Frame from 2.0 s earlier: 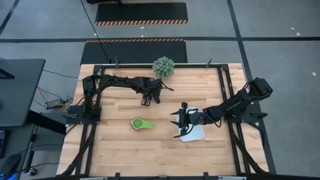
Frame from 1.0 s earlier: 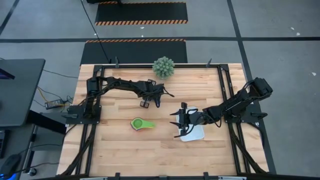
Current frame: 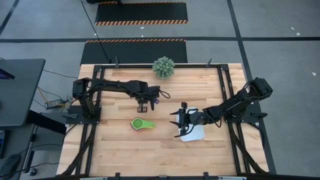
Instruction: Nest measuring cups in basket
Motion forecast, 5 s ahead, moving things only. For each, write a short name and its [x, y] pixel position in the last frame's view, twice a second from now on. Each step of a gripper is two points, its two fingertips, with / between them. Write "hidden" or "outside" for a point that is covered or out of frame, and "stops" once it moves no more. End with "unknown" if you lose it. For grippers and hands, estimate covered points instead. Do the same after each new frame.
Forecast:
blue measuring cup: [150, 98] hidden [144, 121] [144, 120] [142, 122] stops
robot's left gripper: [145, 99]/[145, 99] [141, 112]/[141, 113] [140, 125]/[140, 125] [141, 126]/[141, 126] [139, 127]/[139, 127] [139, 126]/[140, 128] [145, 125]/[146, 128] [145, 118]/[144, 122] [137, 122]/[137, 124] [134, 123]/[134, 125] [134, 121]/[135, 126]
robot's right gripper: [169, 121]/[170, 114] [169, 122]/[169, 115] [169, 124]/[169, 117] [170, 128]/[170, 121] [171, 131]/[170, 123] [171, 131]/[170, 123] [170, 131]/[169, 124] [166, 130]/[166, 123] [154, 130]/[155, 123] [146, 130]/[147, 120] [147, 128]/[148, 117]

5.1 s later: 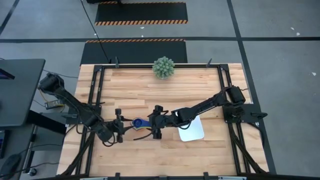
blue measuring cup: [142, 123] [142, 123] [142, 123] [142, 123] [142, 123] [147, 121] [144, 121] [142, 122] [144, 121] [146, 120] [148, 119]
green, gray and orange measuring cup stack: [142, 124] [142, 124] [142, 124] [142, 124] [142, 123] [146, 122] [143, 122] [142, 123] [143, 122] [145, 121] [147, 120]
robot's left gripper: [134, 121]/[134, 126] [129, 118]/[130, 125] [127, 120]/[127, 129] [129, 120]/[130, 129] [133, 120]/[133, 129] [136, 120]/[136, 129] [134, 120]/[135, 129] [132, 122]/[131, 131] [134, 118]/[134, 128] [137, 118]/[136, 127] [138, 117]/[138, 126]
robot's right gripper: [147, 128]/[148, 117] [144, 126]/[145, 114] [145, 128]/[145, 117] [145, 128]/[145, 117] [147, 130]/[147, 120] [150, 130]/[150, 120] [148, 128]/[148, 119] [148, 128]/[148, 118] [148, 128]/[148, 118] [150, 126]/[150, 117] [152, 125]/[152, 116]

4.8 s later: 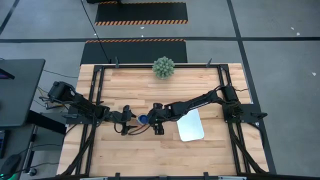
blue measuring cup: [147, 118] [149, 119] [145, 120] [145, 120] [145, 120] [145, 120] [145, 120] [146, 121] [146, 122] [148, 123] [154, 124]
green, gray and orange measuring cup stack: [146, 120] [147, 120] [145, 122] [145, 122] [145, 122] [145, 122] [145, 122] [145, 122] [145, 123] [147, 124] [153, 125]
robot's right gripper: [151, 127]/[151, 117] [151, 124]/[151, 115] [150, 125]/[150, 115] [148, 123]/[147, 113] [149, 125]/[148, 115] [151, 124]/[151, 114] [152, 123]/[151, 117] [152, 124]/[152, 119] [153, 125]/[152, 120] [155, 125]/[155, 120] [161, 128]/[161, 123]

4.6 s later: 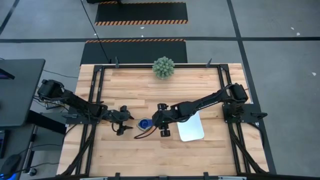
blue measuring cup: [149, 123] [156, 125] [163, 127] [172, 128] [181, 126] [189, 122] [190, 121] [190, 122] [190, 123] stops
green, gray and orange measuring cup stack: [147, 124] [154, 126] [162, 127] [171, 128] [179, 126] [187, 122] [188, 122] [188, 122] [188, 123] stops
robot's left gripper: [134, 119]/[133, 128] [134, 119]/[133, 128] [134, 119]/[133, 128] [135, 119]/[134, 128] [139, 117]/[138, 127] stops
robot's right gripper: [156, 125]/[155, 120] [162, 128]/[162, 123] [170, 131]/[171, 126] [178, 134]/[180, 128] [186, 133]/[189, 129] [192, 130]/[195, 126] [191, 129]/[195, 127] [192, 128]/[196, 126] [190, 130]/[194, 128] [192, 132]/[196, 129] [192, 133]/[198, 128]

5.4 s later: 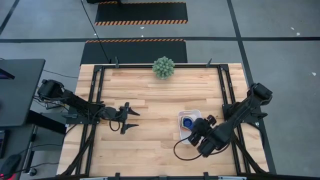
robot's left gripper: [140, 115]/[139, 125] [139, 113]/[137, 123] [136, 111]/[135, 119] [133, 109]/[132, 114] [128, 105]/[128, 107] [124, 101]/[124, 101] [121, 99]/[121, 99] [123, 100]/[123, 100] [123, 105]/[123, 105] stops
robot's right gripper: [191, 129]/[196, 124] [191, 124]/[195, 118] [188, 116]/[191, 110] [189, 108]/[189, 103] [193, 98]/[192, 96] [198, 94]/[198, 94] [202, 95]/[202, 95] [203, 97]/[203, 97] [200, 99]/[200, 99] stops

